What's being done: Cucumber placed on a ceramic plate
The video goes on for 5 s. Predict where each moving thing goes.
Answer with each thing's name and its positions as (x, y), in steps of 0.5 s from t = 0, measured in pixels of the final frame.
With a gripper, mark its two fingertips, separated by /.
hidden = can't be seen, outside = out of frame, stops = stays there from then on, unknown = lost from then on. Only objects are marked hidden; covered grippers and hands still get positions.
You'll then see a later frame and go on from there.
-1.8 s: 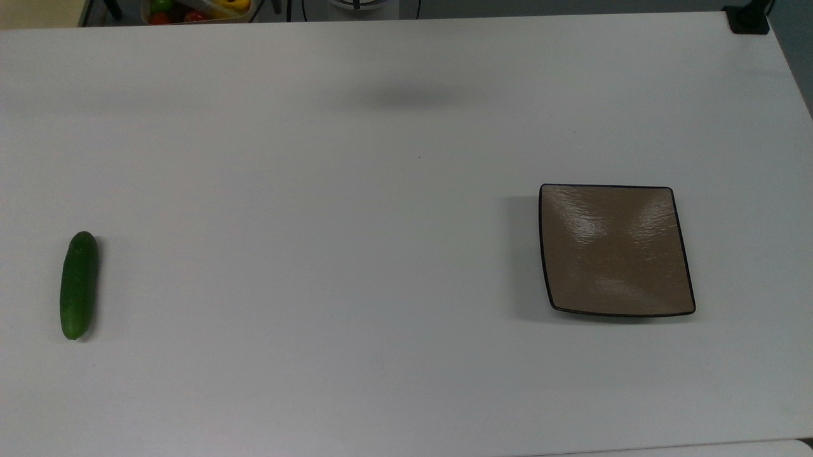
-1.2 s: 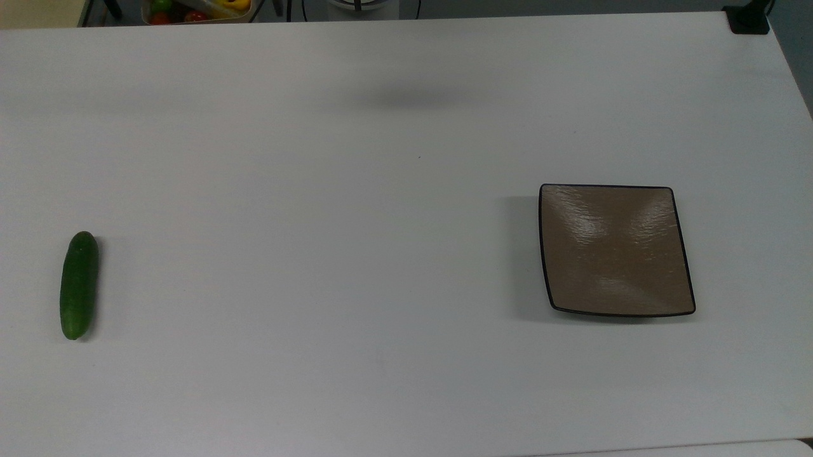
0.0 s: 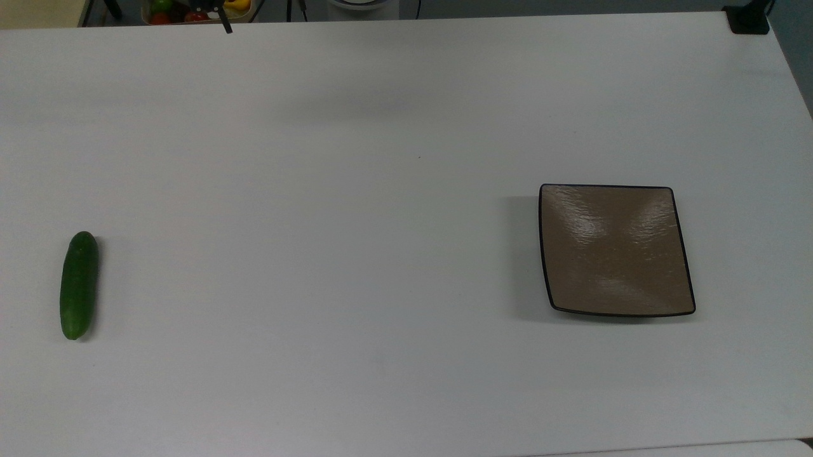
green cucumber: (79, 286) (79, 286) (79, 286) (79, 286) (79, 286) (79, 286) (79, 286) (79, 286) (72, 286) (65, 271) (79, 205)
gripper: (233, 32)/(300, 14) (223, 44)/(289, 26) (134, 66)/(208, 58) (66, 129)/(141, 131) (39, 181)/(110, 187) (32, 222)/(97, 233) (33, 257)/(92, 270) (41, 268)/(98, 281) (58, 278)/(89, 285) (45, 273)/(71, 279) (64, 191)/(93, 193)

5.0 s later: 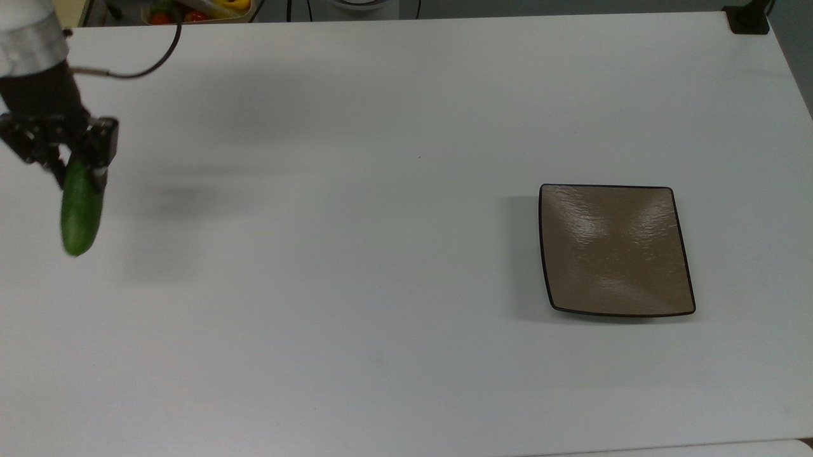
green cucumber: (83, 199) (182, 125) (311, 122) (485, 148) (591, 202) (615, 234) (610, 242) stops
gripper: (69, 185)/(98, 187) (167, 109)/(197, 106) (281, 109)/(311, 104) (471, 135)/(503, 130) (578, 204)/(609, 198) (604, 244)/(632, 239) (599, 260)/(633, 254) (591, 256)/(654, 244) (551, 202)/(623, 195) (443, 66)/(517, 75) outside

